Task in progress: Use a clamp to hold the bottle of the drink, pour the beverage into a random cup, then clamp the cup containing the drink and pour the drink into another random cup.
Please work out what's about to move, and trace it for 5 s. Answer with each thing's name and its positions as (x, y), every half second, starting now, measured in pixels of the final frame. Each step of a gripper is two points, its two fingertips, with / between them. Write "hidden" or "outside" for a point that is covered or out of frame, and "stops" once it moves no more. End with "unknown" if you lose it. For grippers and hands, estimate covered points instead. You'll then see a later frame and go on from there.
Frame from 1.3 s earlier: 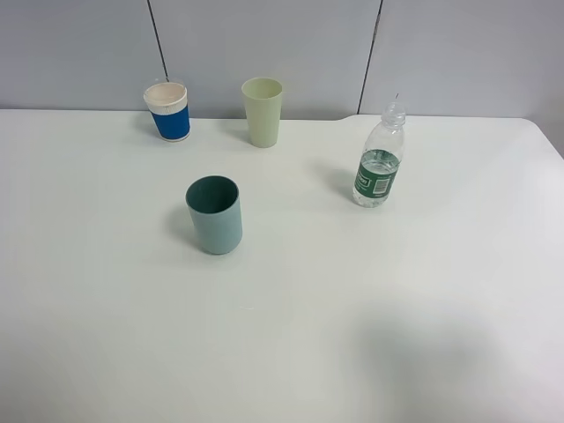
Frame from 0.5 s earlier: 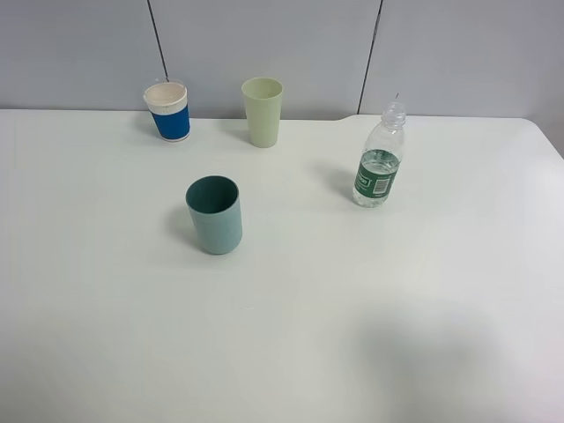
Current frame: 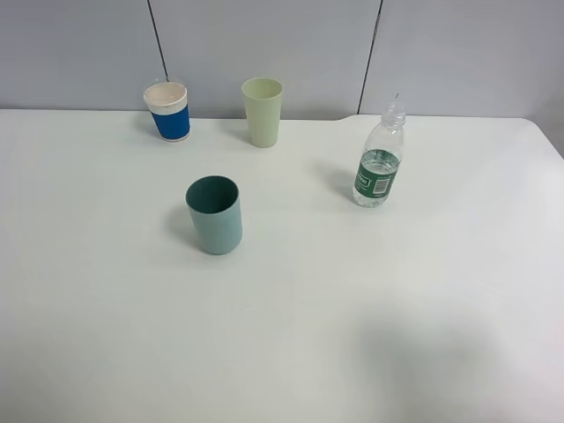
black robot gripper: outside outside outside outside outside outside outside outside (525, 159)/(536, 138) (459, 175)/(478, 149) (423, 192)/(435, 173)

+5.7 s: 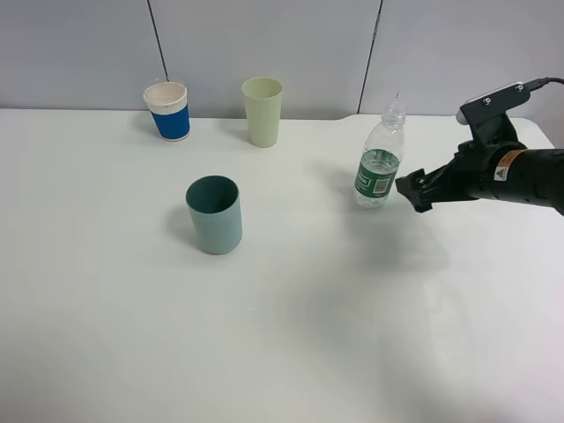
clear plastic bottle with green label: (380, 160) (380, 160) (380, 160) (380, 159) (383, 158) (384, 157) (376, 153) (336, 114) (284, 86) (254, 90) (249, 110)
black robot gripper: (397, 184)/(417, 173) (377, 188)/(399, 178) (366, 184)/(392, 167) (356, 179)/(386, 157) (365, 177)/(383, 161) (367, 175)/(384, 161) (360, 171)/(376, 158) (320, 136)/(341, 122) (273, 111)/(293, 93) (251, 116)/(267, 91) (253, 134)/(263, 100)

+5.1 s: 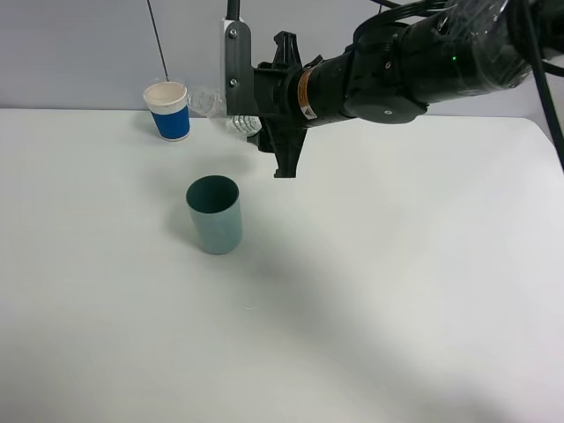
black robot gripper: (253, 137)/(263, 101) (262, 131)/(258, 92) (267, 126)/(255, 89) (271, 122)/(253, 87) (269, 119)/(249, 88) (267, 117)/(246, 89) (264, 115)/(241, 91) (263, 114)/(240, 92) (263, 114)/(239, 92) (262, 112)/(238, 90) (259, 105)/(234, 84)

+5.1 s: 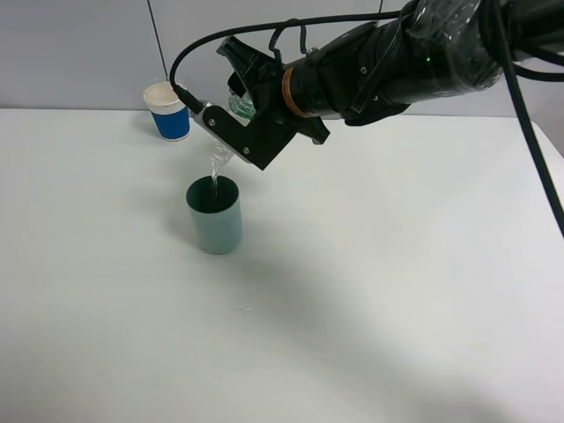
clear plastic bottle with green label: (244, 107) (242, 106) (242, 107) (239, 108) (234, 109) (229, 110) (226, 110) (226, 112) (240, 119) (276, 99) (289, 95)
black robot gripper: (258, 103)/(233, 83) (256, 101)/(229, 85) (255, 101)/(228, 87) (252, 101)/(224, 91) (247, 100)/(217, 95) (242, 100)/(210, 99) (239, 106)/(211, 91) (238, 120)/(220, 88) (241, 142)/(255, 109) (258, 116)/(280, 100) (272, 121)/(284, 97)

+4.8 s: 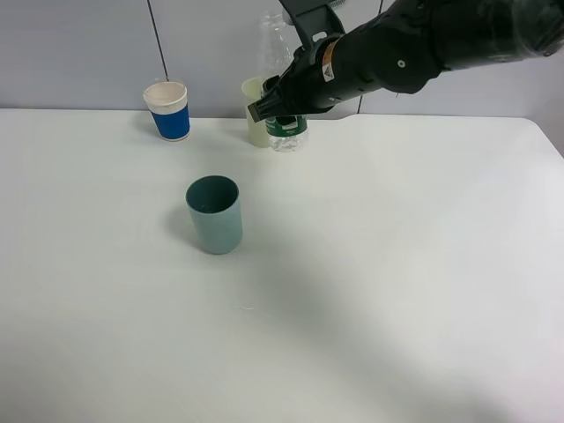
clear plastic bottle with green label: (282, 86) (302, 107) (360, 105) (370, 135) (367, 150) (365, 156) (368, 155) stops
black robot gripper: (260, 108)/(272, 83) (292, 140)/(303, 116) (335, 141)/(352, 117) (341, 170)/(360, 146) (338, 184)/(356, 160) (338, 191)/(354, 166) (340, 174)/(344, 148) (355, 119)/(350, 88) (394, 76)/(385, 36) (487, 55)/(475, 15) outside

